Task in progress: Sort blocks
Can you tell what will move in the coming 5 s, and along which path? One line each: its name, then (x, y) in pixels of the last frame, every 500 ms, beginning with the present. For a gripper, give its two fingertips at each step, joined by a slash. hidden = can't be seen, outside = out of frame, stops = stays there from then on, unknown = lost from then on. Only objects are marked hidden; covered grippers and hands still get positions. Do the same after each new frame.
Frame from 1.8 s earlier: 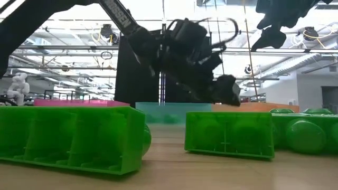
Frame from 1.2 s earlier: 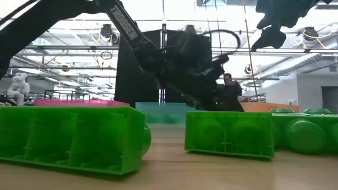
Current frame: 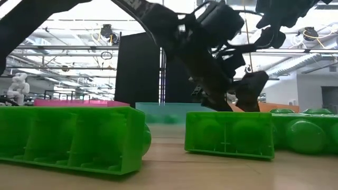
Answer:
small orange block: hidden hidden hidden hidden hidden (201, 107) (204, 42) hidden hidden hidden hidden
robot's left gripper: (229, 121)/(254, 124) (203, 99)/(224, 103) (197, 100)/(216, 103) (193, 112)/(214, 112) (192, 120)/(212, 121) (196, 104)/(213, 101) (207, 21)/(221, 8) outside outside outside outside
robot's right gripper: (257, 28)/(253, 48) (257, 28)/(252, 47) (259, 29)/(252, 47) (259, 29)/(252, 47) (259, 29)/(252, 47) (260, 28)/(253, 46) outside/(242, 1) outside outside outside outside

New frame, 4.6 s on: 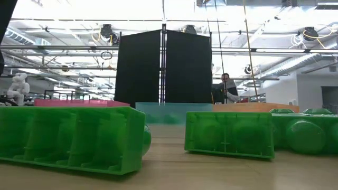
robot's left gripper: outside outside outside outside (183, 8)/outside (150, 8)/outside (130, 35)/(145, 23) (130, 36)/(145, 25) (157, 27)/(169, 4) (222, 38)/(230, 20) (257, 67)/(259, 60)
robot's right gripper: outside outside outside outside (215, 8)/(215, 18) (226, 61)/(231, 66) (233, 97)/(241, 100) (232, 100)/(243, 104) (223, 47)/(226, 58) outside/(249, 14) outside/(261, 12)

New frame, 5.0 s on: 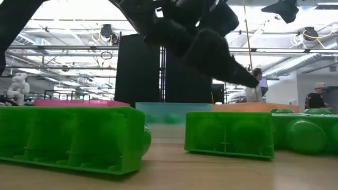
orange block: hidden hidden hidden hidden hidden (225, 52) (212, 6) (211, 2) (211, 1) (212, 1) hidden
robot's left gripper: (258, 70)/(259, 65) (269, 90)/(266, 94) (267, 111)/(262, 120) (264, 122)/(261, 128) (255, 117)/(262, 117) (243, 38)/(253, 23) (222, 1)/outside outside outside outside outside
robot's right gripper: outside/(261, 12) outside/(262, 13) outside/(263, 14) outside/(263, 14) outside/(263, 14) outside/(258, 5) outside outside outside outside outside

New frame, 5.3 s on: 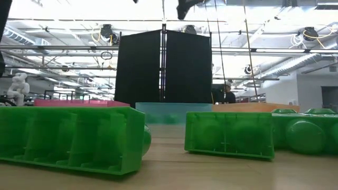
orange block: hidden (223, 4) (241, 59) hidden hidden hidden hidden hidden hidden hidden hidden
orange block: hidden hidden hidden hidden hidden hidden hidden hidden (231, 69) (241, 86) (249, 103)
robot's left gripper: outside outside outside (137, 6)/outside (138, 4)/outside (136, 3)/outside (133, 7)/outside stops
robot's right gripper: outside (222, 4)/(222, 2) (240, 60)/(241, 59) (246, 96)/(252, 94) (228, 29)/(228, 38) (265, 70)/(249, 76) (295, 116)/(266, 116) (281, 137)/(269, 135) (225, 75)/(225, 75) (253, 99)/(258, 97) (239, 83)/(252, 82)

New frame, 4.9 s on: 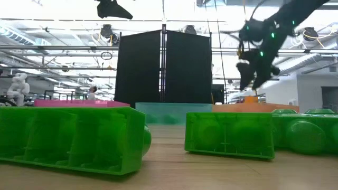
orange block: hidden hidden hidden hidden hidden hidden (262, 75) (259, 88) (256, 101) hidden hidden
robot's right gripper: (241, 92)/(253, 91) (250, 48)/(255, 59) (306, 51)/(302, 77) (334, 114)/(319, 120) (332, 145)/(315, 140) (305, 130)/(302, 130) (253, 77)/(257, 78) (251, 88)/(257, 88) (249, 106)/(254, 106) (238, 100)/(251, 101) (222, 35)/(227, 41)

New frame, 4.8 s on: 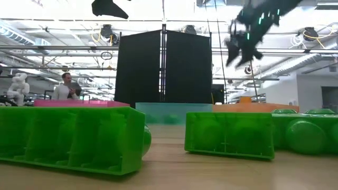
green block: hidden hidden hidden hidden hidden hidden hidden (321, 108) (256, 61) (194, 57) (184, 94)
green studded block: (304, 126) (304, 126) (304, 126) (304, 126) (304, 126) (304, 126) (302, 126) (293, 126) stops
robot's left gripper: (128, 9)/outside (128, 8)/outside outside outside outside (121, 5)/outside stops
robot's right gripper: (227, 68)/(236, 70) (237, 8)/(236, 20) outside/(280, 14) outside/(321, 34) outside outside outside outside (249, 64)/(251, 66) (188, 64)/(192, 65) (182, 100)/(186, 101)

